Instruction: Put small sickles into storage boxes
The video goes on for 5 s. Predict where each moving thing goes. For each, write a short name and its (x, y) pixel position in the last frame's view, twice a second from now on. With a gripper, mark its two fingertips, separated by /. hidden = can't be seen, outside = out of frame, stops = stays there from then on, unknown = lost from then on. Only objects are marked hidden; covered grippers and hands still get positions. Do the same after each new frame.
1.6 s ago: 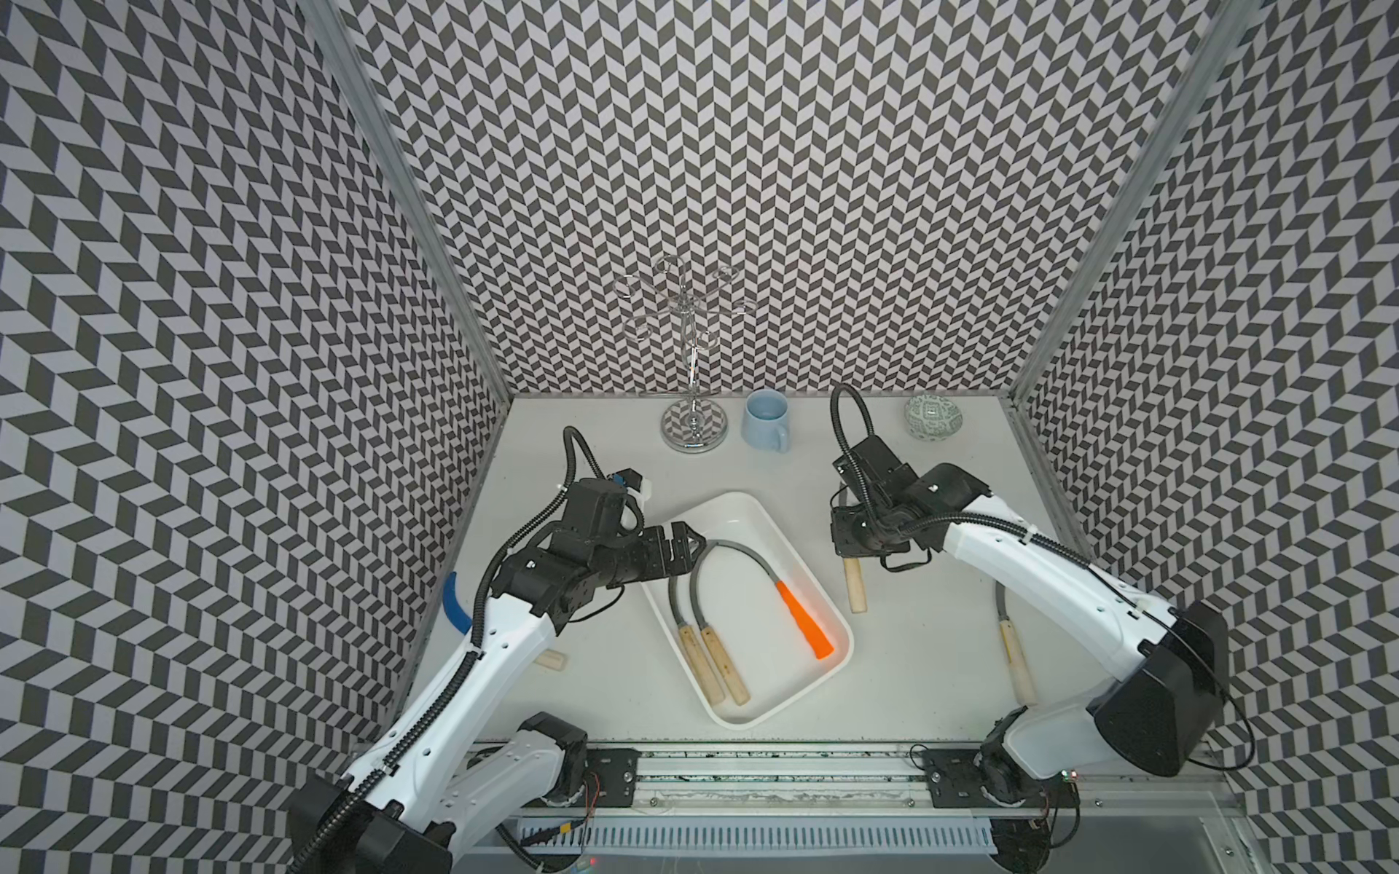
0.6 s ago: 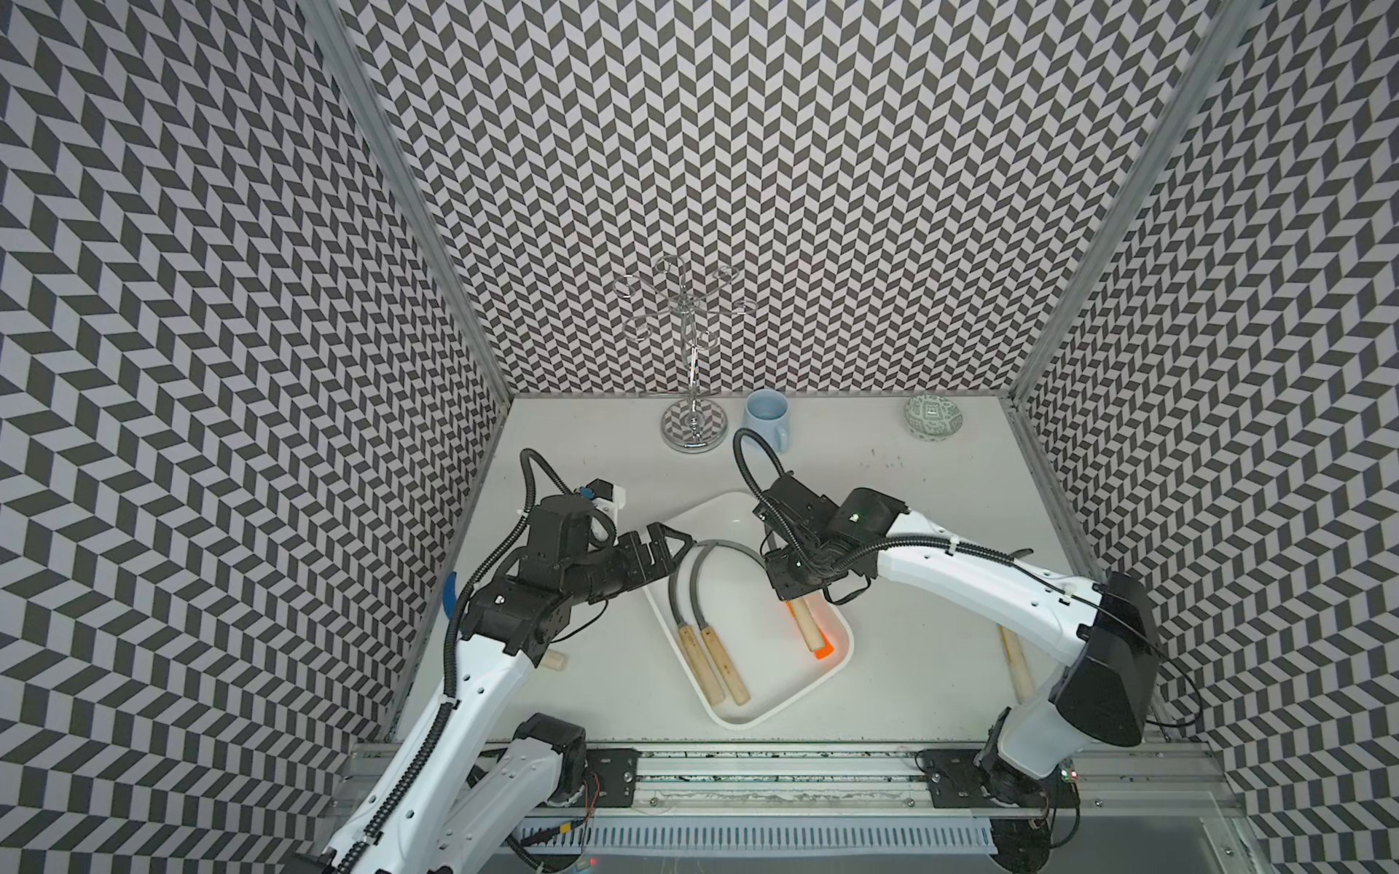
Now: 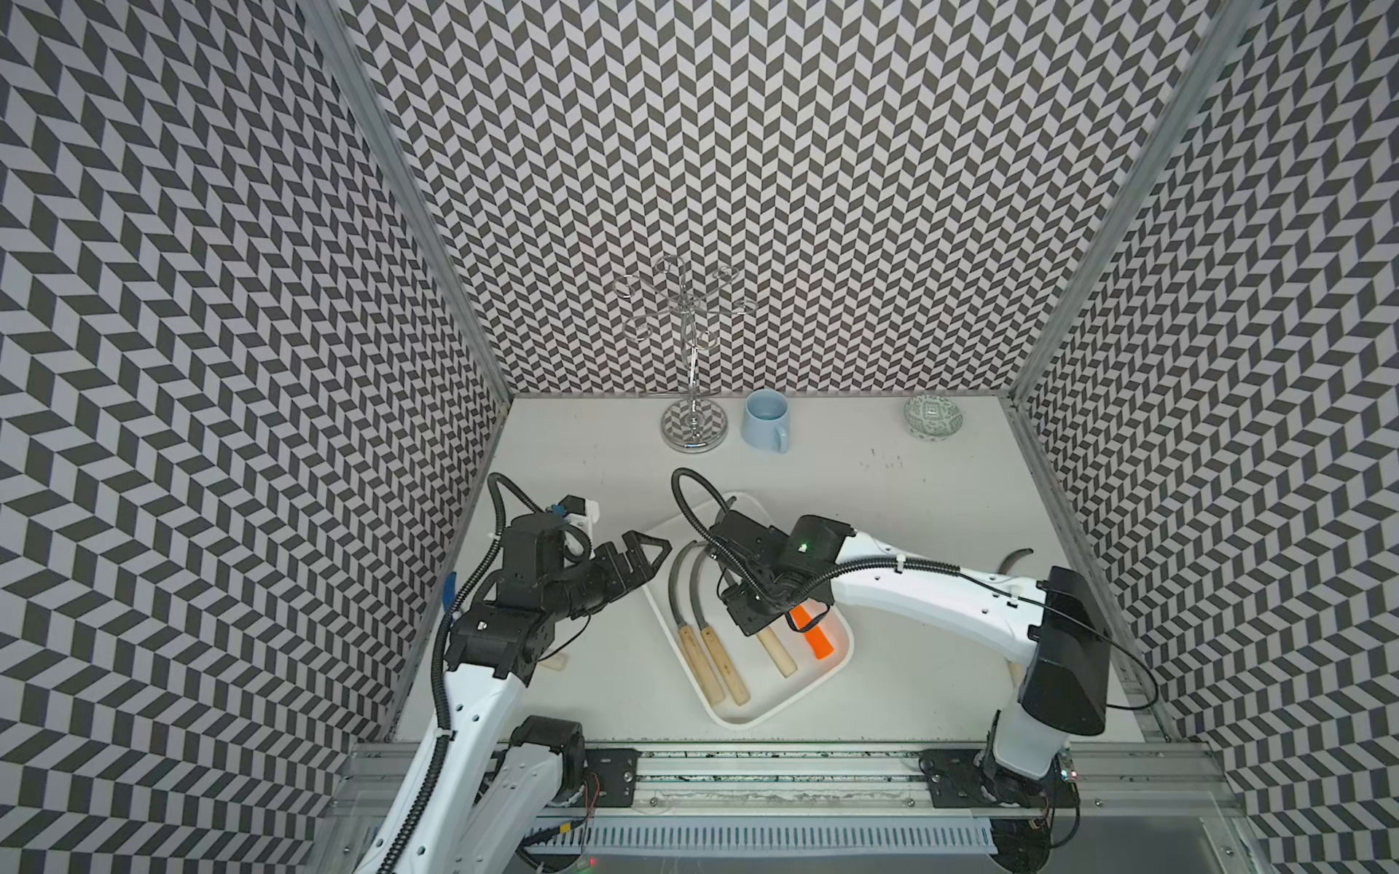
wooden-handled sickle with grey blade: (756, 612) (749, 619) (744, 624) (738, 625) (734, 625) (734, 622) (733, 621) (728, 623) stops
robot's right gripper: (742, 612)/(752, 605) (736, 627)/(746, 620) (732, 636)/(742, 628) (728, 639)/(738, 631) (725, 639)/(734, 631) (727, 632)/(737, 625) (725, 634)/(734, 627) (717, 638)/(727, 631) stops

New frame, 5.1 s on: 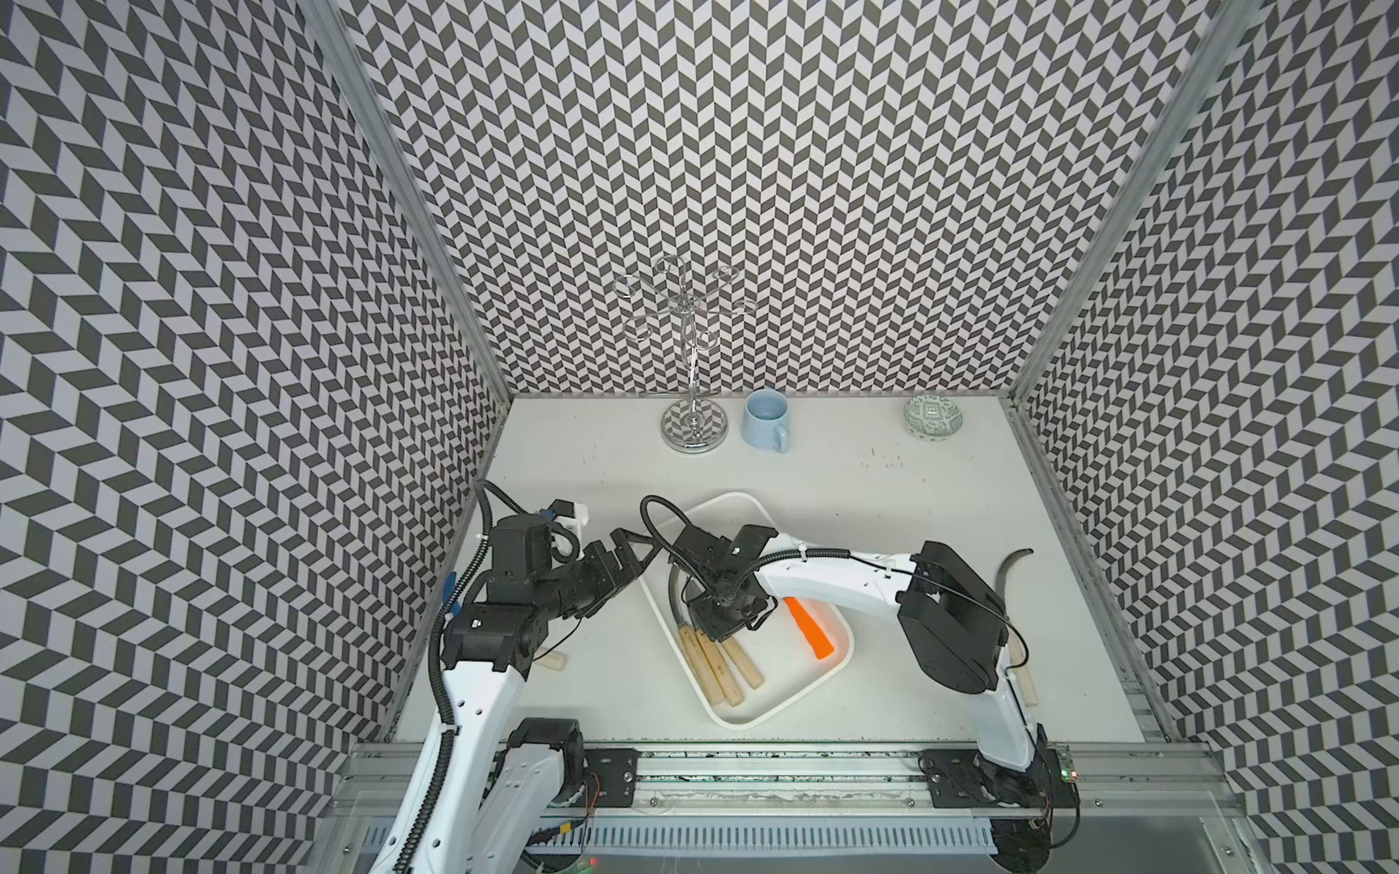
robot's left gripper: (625, 574)/(659, 544) (620, 574)/(655, 541) (616, 575)/(645, 534) (588, 559)/(619, 512) (536, 585)/(570, 528) (519, 625)/(542, 560) (490, 658)/(516, 604) (471, 673)/(497, 623) (493, 666)/(513, 632) (499, 661)/(516, 633) (500, 656)/(517, 629)
robot's right gripper: (712, 633)/(725, 625) (710, 624)/(731, 611) (710, 619)/(755, 590) (710, 609)/(759, 575) (726, 609)/(773, 570) (750, 615)/(796, 576) (768, 604)/(819, 578) (753, 597)/(807, 575) stops

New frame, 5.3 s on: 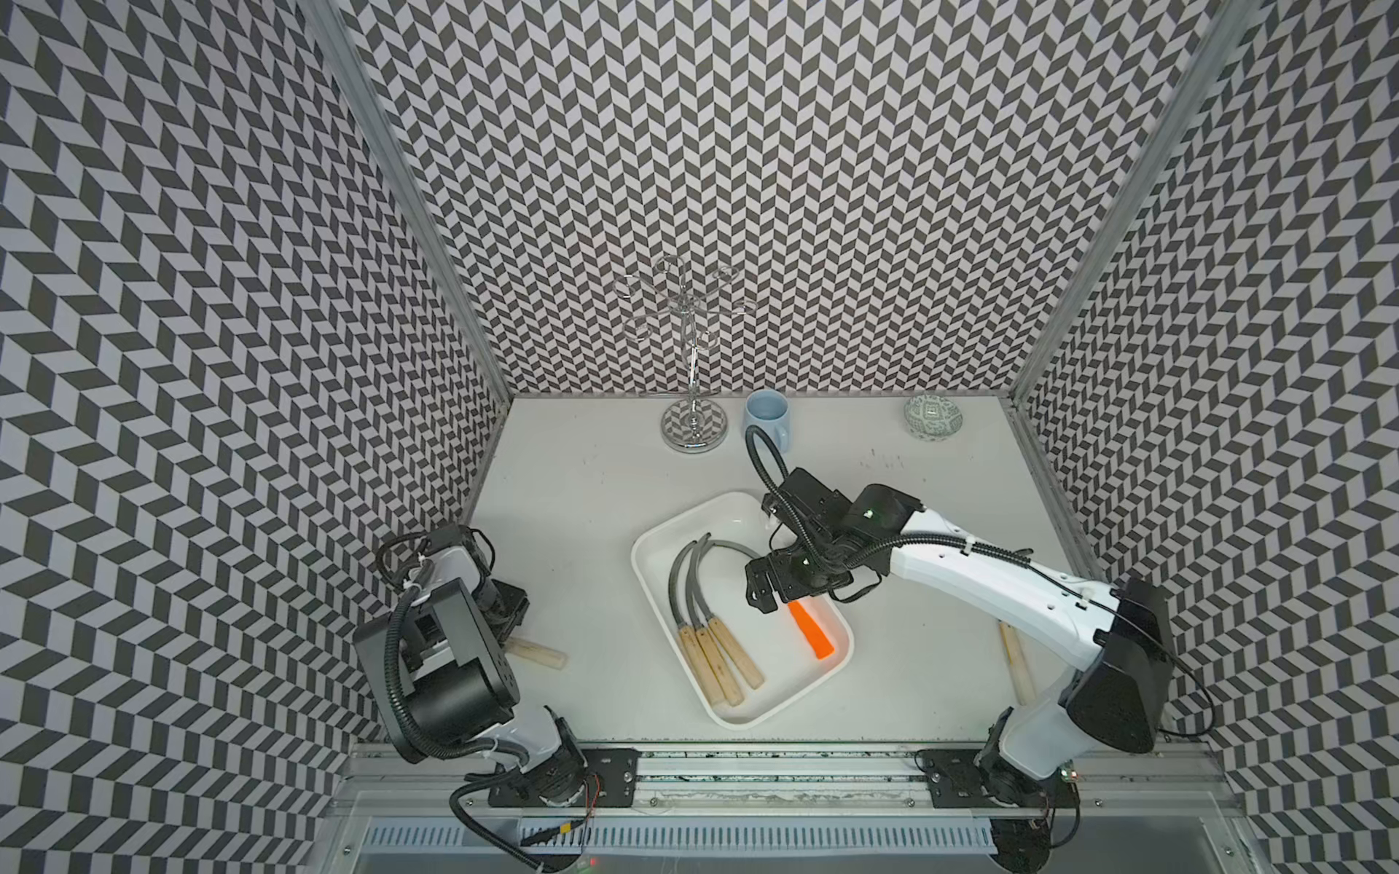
wooden-handled sickle with blue blade: (496, 627) (503, 621) (503, 621) (506, 618) (523, 603) (540, 589) (557, 585) (579, 586) (625, 581) (678, 596) (727, 611)
robot's left gripper: (501, 652)/(517, 626) (505, 646)/(516, 629) (507, 643)/(514, 630) (510, 638)/(517, 625) (527, 596)/(536, 585) (543, 589)/(552, 577) (562, 603)/(572, 591) (576, 598)/(587, 586) (625, 589)/(638, 578) (689, 590)/(702, 581) (730, 616)/(743, 606)
robot's right gripper: (749, 599)/(803, 582) (750, 599)/(804, 583) (752, 596)/(805, 581) (752, 596)/(806, 581) (761, 599)/(815, 584) (778, 598)/(831, 587) (779, 592)/(831, 582) (783, 579)/(833, 571) (798, 558)/(849, 556) (818, 551)/(872, 553) (848, 547)/(905, 558)

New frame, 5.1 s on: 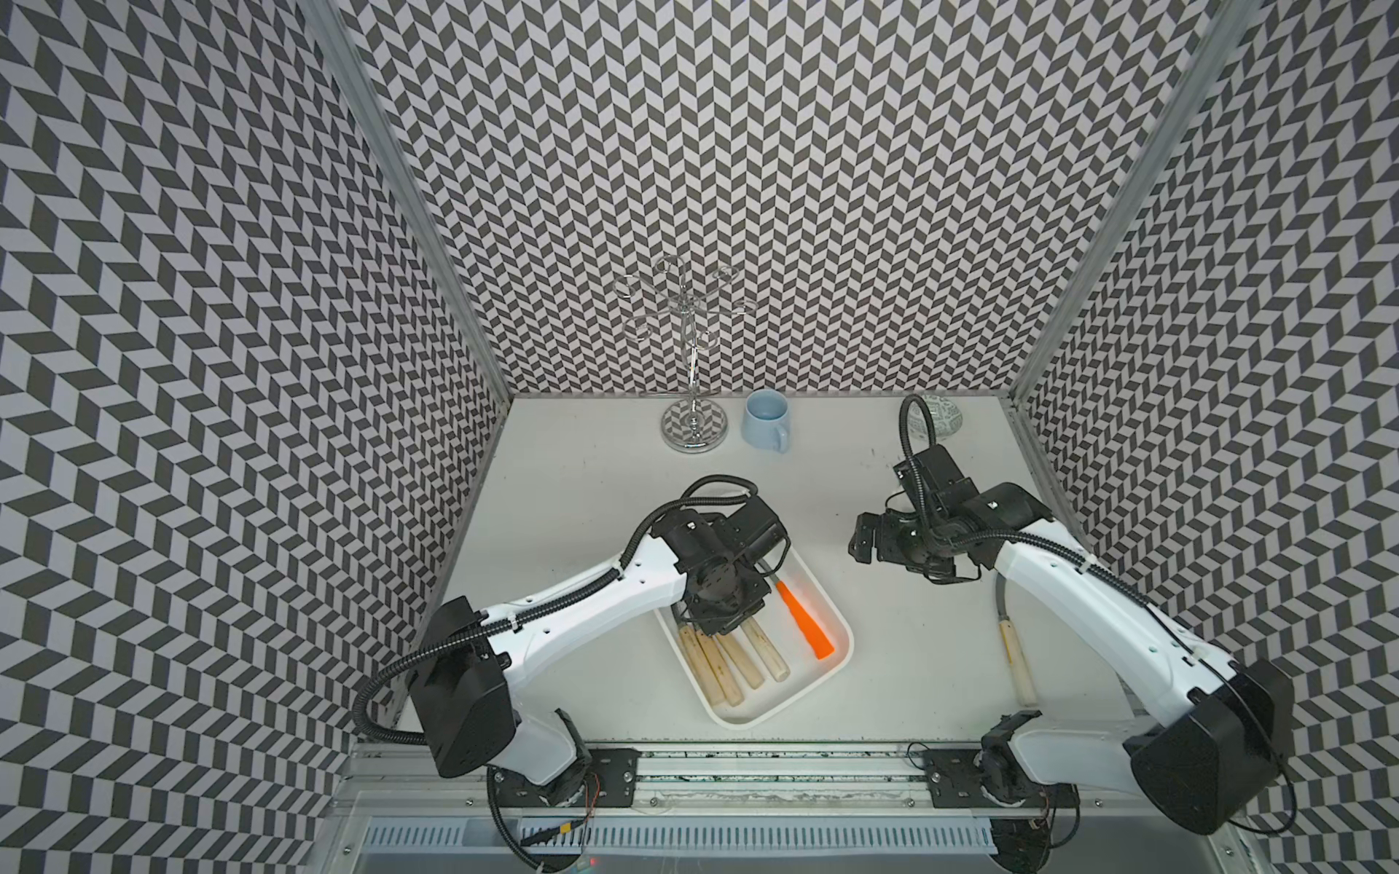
wooden-handled sickle with blue blade: (737, 614) (751, 634) (747, 636) (745, 636) (745, 636) (745, 636) (744, 636) (749, 624) (762, 602) (765, 593) (765, 587)
robot's left gripper: (737, 621)/(750, 611) (747, 626)/(760, 616) (748, 625)/(763, 613) (699, 627)/(747, 588) (669, 618)/(707, 574) (661, 610)/(697, 566) (655, 608)/(690, 565) (654, 610)/(689, 567) (652, 608)/(686, 563) (651, 604)/(683, 557) (661, 595)/(691, 549)
robot's right gripper: (851, 548)/(908, 561) (867, 554)/(924, 569) (873, 561)/(931, 577) (848, 572)/(896, 583) (775, 628)/(808, 626) (753, 665)/(779, 665) (744, 662)/(763, 662) (752, 651)/(763, 650) (775, 619)/(786, 616) (785, 604)/(795, 599) (778, 605)/(787, 599)

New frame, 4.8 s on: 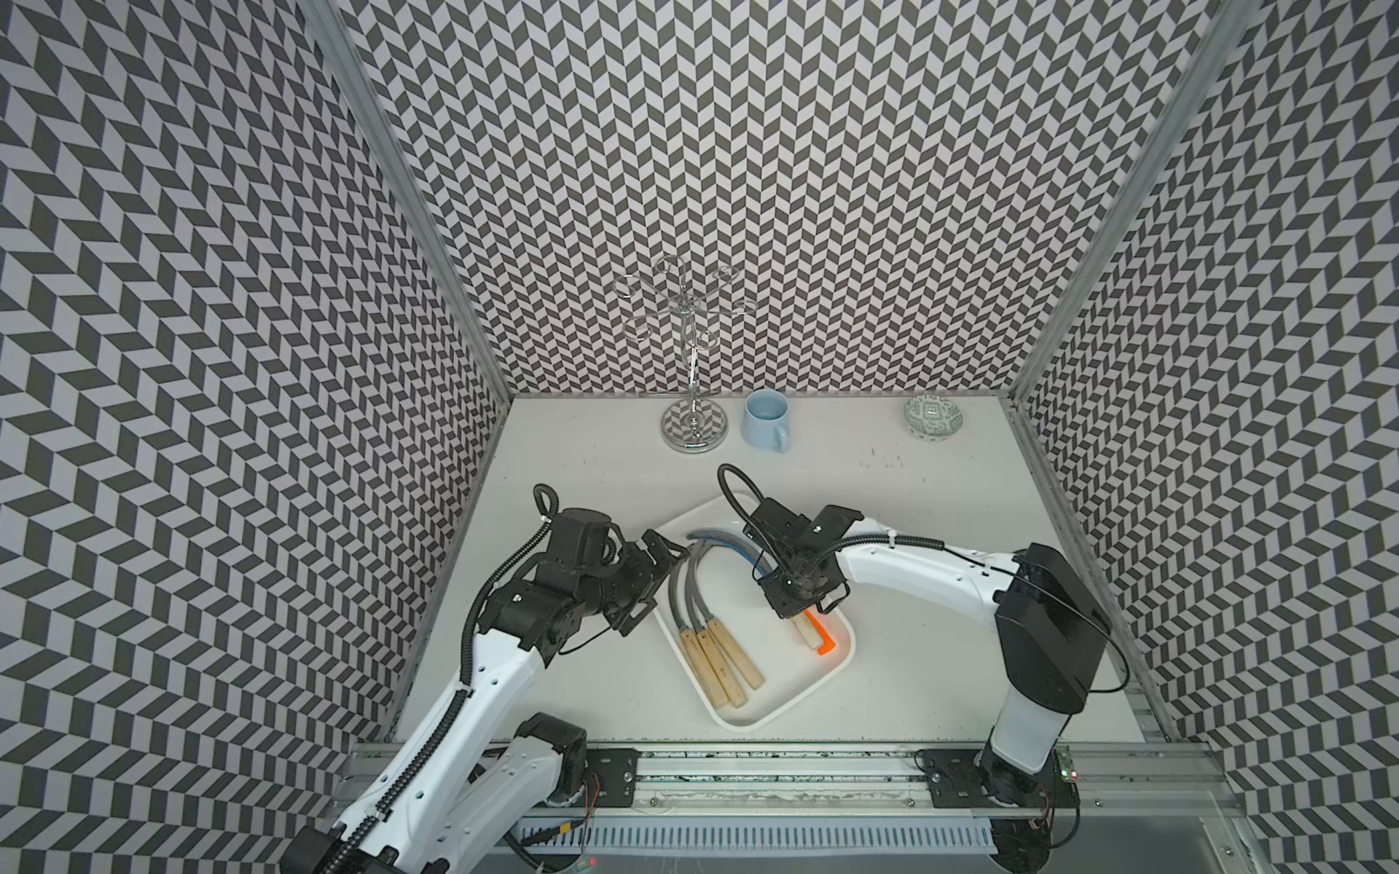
robot's left gripper: (656, 599)/(688, 553) (661, 594)/(690, 547) (648, 604)/(682, 556) (635, 602)/(674, 556) (633, 602)/(673, 557) (646, 590)/(684, 547) (687, 562)/(729, 526) (747, 528)/(803, 518) (742, 554)/(801, 567) (730, 557)/(786, 576) (723, 545)/(778, 561)
robot's right gripper: (781, 604)/(791, 598) (774, 608)/(784, 602) (778, 617)/(788, 612) (777, 618)/(788, 612) (764, 622)/(794, 607) (749, 597)/(800, 575) (805, 580)/(861, 570) (913, 542)/(971, 564) (987, 555)/(1041, 599) (997, 587)/(1046, 628) (984, 597)/(1032, 636)

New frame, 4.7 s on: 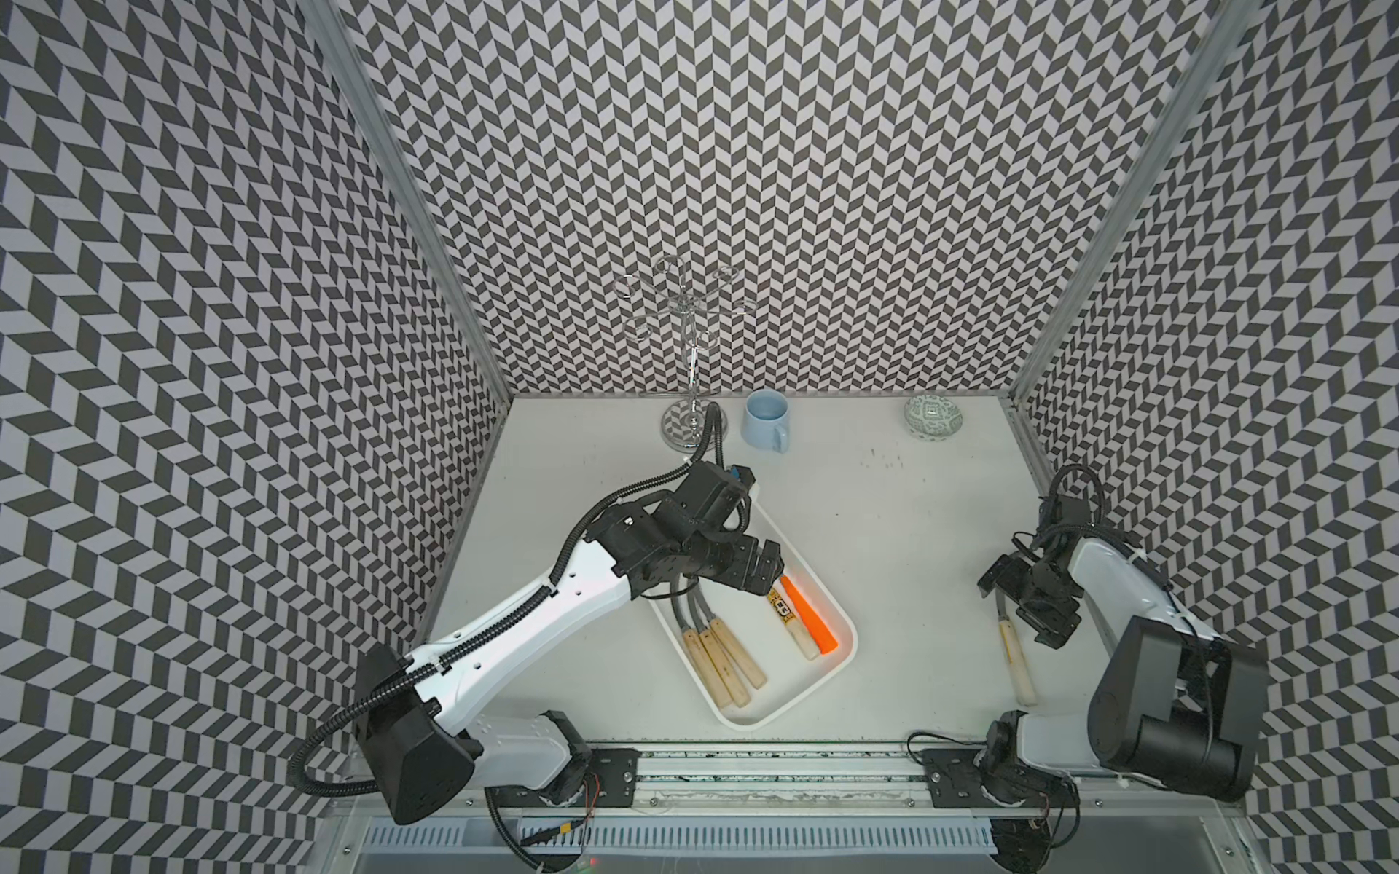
pale-handled sickle with dark blade: (1012, 631) (1005, 630) (997, 628) (993, 627) (978, 618) (966, 604) (964, 601) (964, 601) (964, 601) (962, 603) (961, 586)
robot's left gripper: (726, 552)/(782, 569) (721, 541)/(775, 556) (725, 536)/(779, 550) stops
robot's right gripper: (987, 597)/(1035, 637) (978, 594)/(1026, 634) (955, 576)/(993, 611) (959, 589)/(999, 619) (947, 611)/(984, 639) (934, 597)/(957, 616) (942, 600)/(962, 614) stops

